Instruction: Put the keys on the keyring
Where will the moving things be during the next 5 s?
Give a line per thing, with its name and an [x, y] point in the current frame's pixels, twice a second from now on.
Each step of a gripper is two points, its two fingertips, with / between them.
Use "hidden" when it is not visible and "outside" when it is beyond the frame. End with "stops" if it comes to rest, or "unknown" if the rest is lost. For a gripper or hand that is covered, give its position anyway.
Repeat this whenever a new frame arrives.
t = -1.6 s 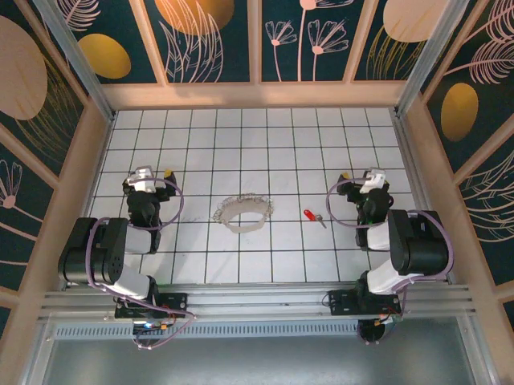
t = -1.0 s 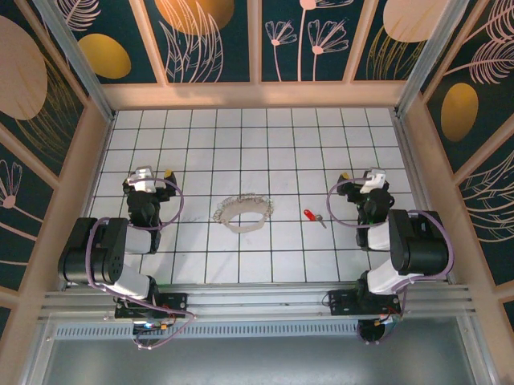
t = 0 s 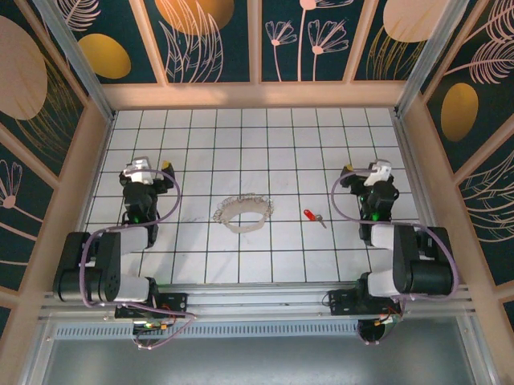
robot's left gripper: [134, 167]/[164, 163] [132, 155]/[159, 146] [170, 155]/[194, 149] [196, 198]/[218, 193] [207, 202]/[228, 196] [217, 204]/[237, 199] [221, 203]/[241, 198] [223, 203]/[243, 198] [223, 197]/[244, 193] [222, 192]/[244, 189] [220, 187]/[241, 184]
robot's right gripper: [351, 166]/[378, 170] [358, 136]/[381, 148] [309, 161]/[327, 166] [284, 196]/[300, 199] [269, 209]/[282, 211] [270, 207]/[282, 209] [270, 209]/[282, 211] [268, 206]/[275, 207] [264, 201]/[269, 202] [265, 195]/[274, 196] [260, 216]/[270, 214]

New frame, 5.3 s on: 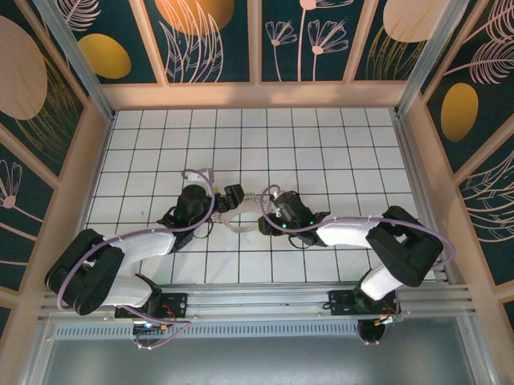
robot's right gripper: [262, 223]/[273, 221] [262, 222]/[273, 220] [261, 216]/[271, 215] [262, 218]/[272, 216] [262, 216]/[271, 215] [262, 216]/[272, 214] [260, 211]/[270, 208] [255, 212]/[265, 209] [256, 213]/[266, 209] [260, 213]/[268, 210] [261, 217]/[269, 213]

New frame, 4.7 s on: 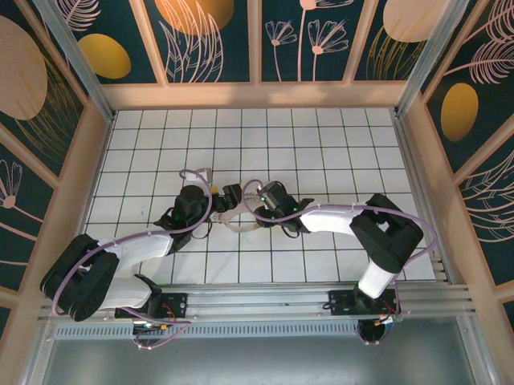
large metal keyring holder: [243, 212] [243, 212] [243, 212] [243, 212] [242, 207] [242, 205] [253, 201] [264, 187] [261, 171] stops
robot's left gripper: [218, 188]/[239, 186] [218, 188]/[239, 186] [218, 188]/[239, 186] [218, 189]/[239, 186] [218, 189]/[240, 186] [221, 187]/[242, 185] [220, 185]/[242, 183] [228, 145]/[248, 148] [254, 145]/[260, 150] [262, 151]/[265, 154] [264, 152]/[264, 152]
robot's right gripper: [260, 214]/[269, 211] [262, 218]/[271, 213] [265, 218]/[273, 213] [270, 214]/[271, 214] [267, 204]/[267, 204] [262, 200]/[263, 200] [264, 199]/[264, 199] [270, 166]/[270, 166] [269, 156]/[269, 156] [266, 155]/[266, 155] [265, 156]/[265, 156]

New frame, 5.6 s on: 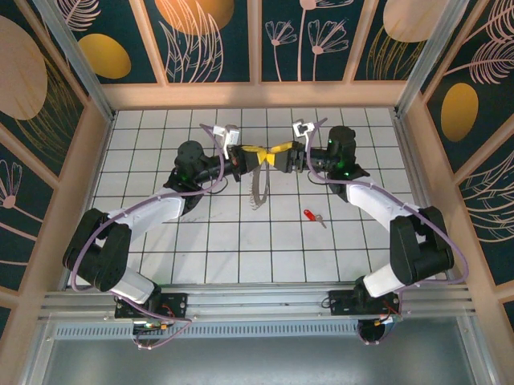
large metal keyring holder: [260, 180] [265, 181] [270, 183] [274, 184] [275, 184] [277, 185] [279, 185] [281, 185] [281, 186] [279, 185] [276, 179]
robot's left gripper: [266, 153]/[266, 153] [269, 153]/[269, 153] [277, 150]/[277, 150] [279, 157]/[279, 157] stops
robot's right gripper: [267, 156]/[272, 150] [286, 135]/[303, 132] [297, 146]/[305, 145] [292, 159]/[297, 155] [286, 161]/[287, 157] [284, 158]/[285, 155] [279, 160]/[280, 158] [279, 164]/[280, 159] [282, 163]/[282, 161] stops

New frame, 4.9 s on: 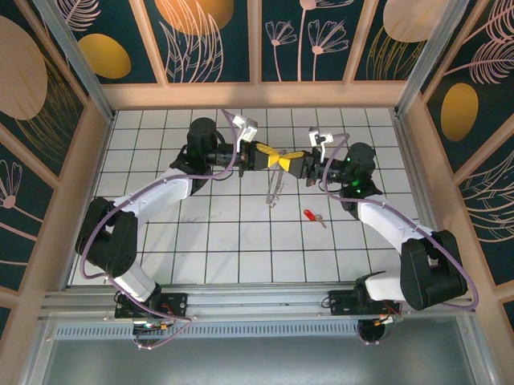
large metal keyring holder: [276, 179] [276, 177] [272, 173] [267, 168] [263, 166] [260, 169] [259, 167] [258, 165] [261, 167] [270, 172] [273, 175]
robot's left gripper: [279, 157]/[279, 157] [252, 145]/[261, 154] [246, 139]/[256, 147] [253, 142]/[257, 147] [254, 142]/[256, 147] [256, 136]/[259, 140] [259, 139]/[261, 142] [261, 140]/[261, 140] [263, 143]/[263, 143] [266, 146]/[266, 146] [270, 153]/[270, 153]
robot's right gripper: [280, 160]/[280, 160] [283, 158]/[283, 158] [280, 153]/[280, 153] [279, 146]/[279, 145] [271, 140]/[271, 140] [267, 142]/[267, 142] [265, 143]/[265, 143] [265, 143]/[265, 143] [275, 142]/[276, 138] [284, 146]/[287, 141] [281, 149]/[286, 146]

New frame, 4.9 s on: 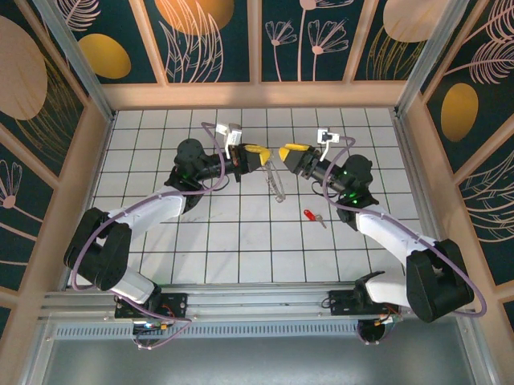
robot's left gripper: [269, 153]/[269, 153] [274, 153]/[274, 153] [277, 157]/[277, 157] [277, 159]/[277, 159] [278, 159]/[278, 159] [278, 158]/[278, 159] [278, 157]/[278, 158] [279, 156]/[279, 156] [279, 155]/[279, 156] [265, 133]/[270, 143] [265, 141]/[266, 147]
robot's right gripper: [281, 149]/[286, 146] [285, 154]/[289, 149] [290, 158]/[293, 153] [287, 157]/[288, 154] [284, 157]/[286, 154] [289, 156]/[290, 152] [284, 158]/[285, 155] [283, 159]/[284, 156] [282, 159]/[282, 158] [285, 154]/[285, 154] [286, 144]/[286, 144]

